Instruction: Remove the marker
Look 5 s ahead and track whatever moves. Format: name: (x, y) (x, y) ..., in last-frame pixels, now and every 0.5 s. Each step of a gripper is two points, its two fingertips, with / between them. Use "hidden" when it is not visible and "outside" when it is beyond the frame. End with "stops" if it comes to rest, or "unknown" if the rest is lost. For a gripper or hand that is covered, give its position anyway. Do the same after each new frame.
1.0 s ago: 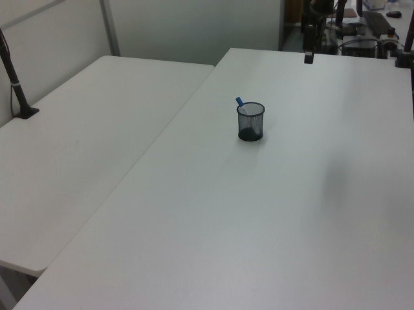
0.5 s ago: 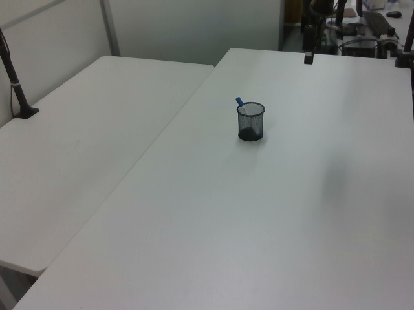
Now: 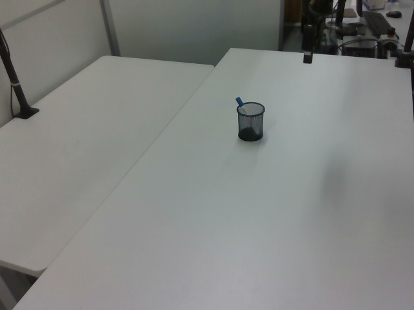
white marker with blue cap: (248, 116) (248, 116) (248, 116) (248, 116) (248, 116) (246, 110) (243, 98) (249, 107) (254, 143) (255, 160) (255, 161)
gripper: (315, 49)/(307, 62) (295, 41)/(283, 53) (262, 66)/(251, 78) (246, 86)/(235, 97) (239, 101)/(233, 107) (236, 102)/(234, 104) (231, 69)/(228, 72) (233, 83)/(231, 86) (235, 128)/(233, 131) (237, 139)/(234, 147) (254, 103)/(247, 120)

